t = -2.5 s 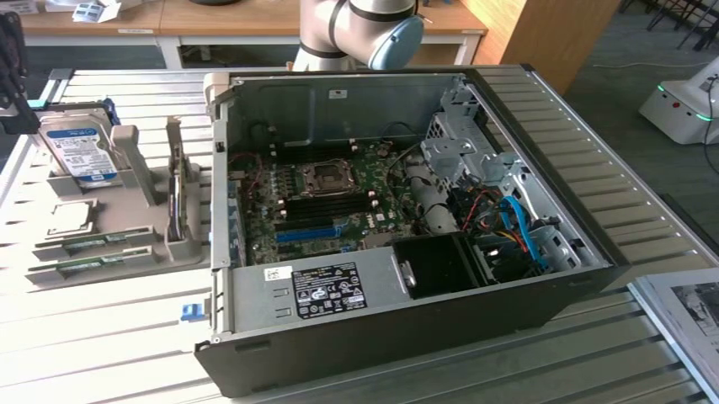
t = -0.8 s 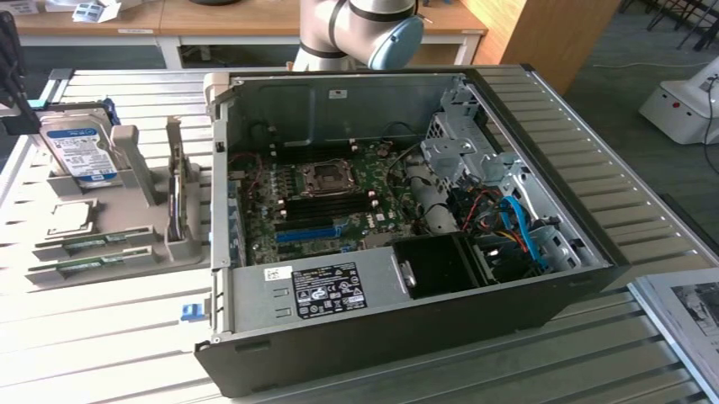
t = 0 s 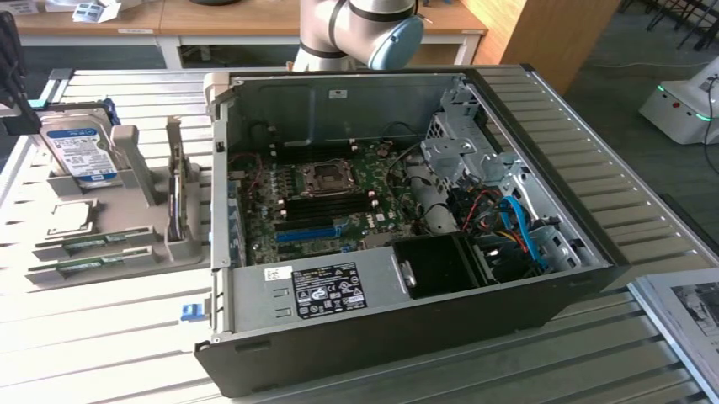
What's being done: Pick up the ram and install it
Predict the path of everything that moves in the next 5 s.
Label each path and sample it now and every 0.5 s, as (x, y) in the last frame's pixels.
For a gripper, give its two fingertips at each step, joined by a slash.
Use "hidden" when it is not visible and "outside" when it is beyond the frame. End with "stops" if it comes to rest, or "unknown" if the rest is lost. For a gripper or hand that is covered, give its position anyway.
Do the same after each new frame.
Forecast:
black two-finger gripper: (24, 134)/(26, 128) (24, 134)/(26, 128) (25, 134)/(27, 129) (27, 137)/(29, 132) (30, 141)/(32, 136) (33, 146)/(35, 140) (36, 150)/(38, 144) (39, 153)/(41, 148) stops

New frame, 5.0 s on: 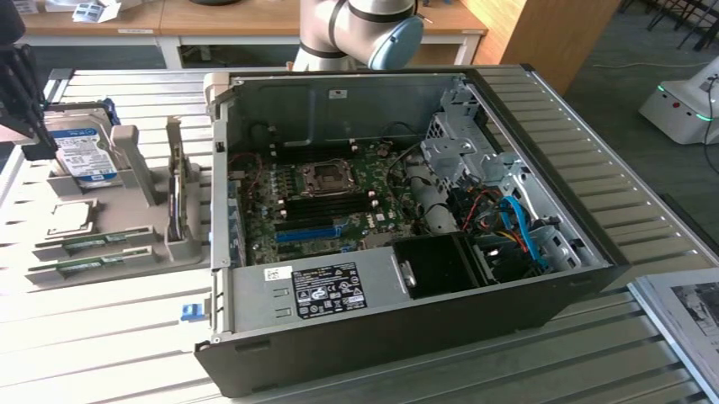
black two-finger gripper: (42, 158)/(44, 153) (42, 161)/(44, 155) (43, 163)/(45, 158) (46, 167)/(48, 161) (49, 170)/(51, 164) (51, 172)/(53, 167) (52, 175)/(55, 169) (54, 177)/(57, 172) (57, 177)/(59, 172) stops

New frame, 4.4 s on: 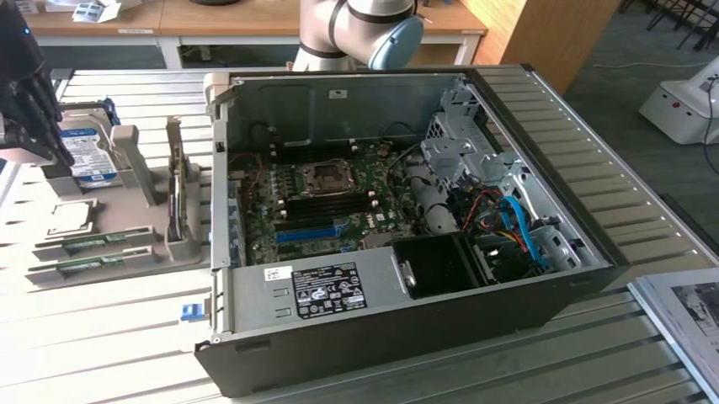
black two-finger gripper: (58, 176)/(61, 171) (60, 175)/(62, 170) (61, 175)/(63, 170) (62, 176)/(65, 170) (64, 178)/(67, 173) (67, 182)/(69, 176) (69, 185)/(71, 179) (70, 188)/(72, 182) (72, 190)/(74, 184) (74, 192)/(76, 187) (76, 195)/(78, 189)

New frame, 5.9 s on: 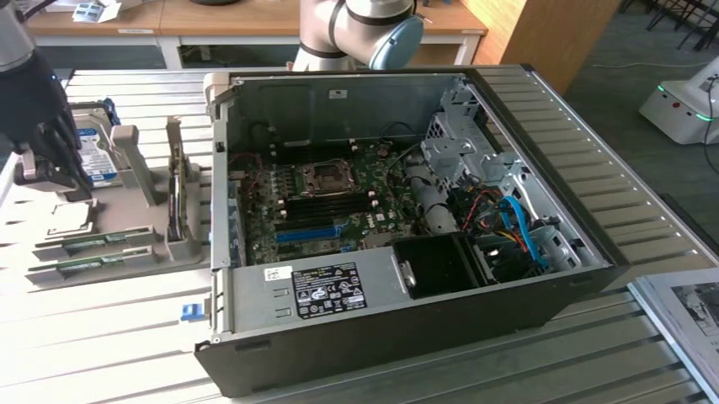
black two-finger gripper: (80, 200)/(81, 194) (82, 203)/(83, 197) (83, 205)/(84, 200) (85, 208)/(86, 203) (87, 211)/(88, 205) (88, 213)/(89, 208) (90, 215)/(91, 209) (89, 218)/(91, 212) (89, 221)/(90, 215) stops

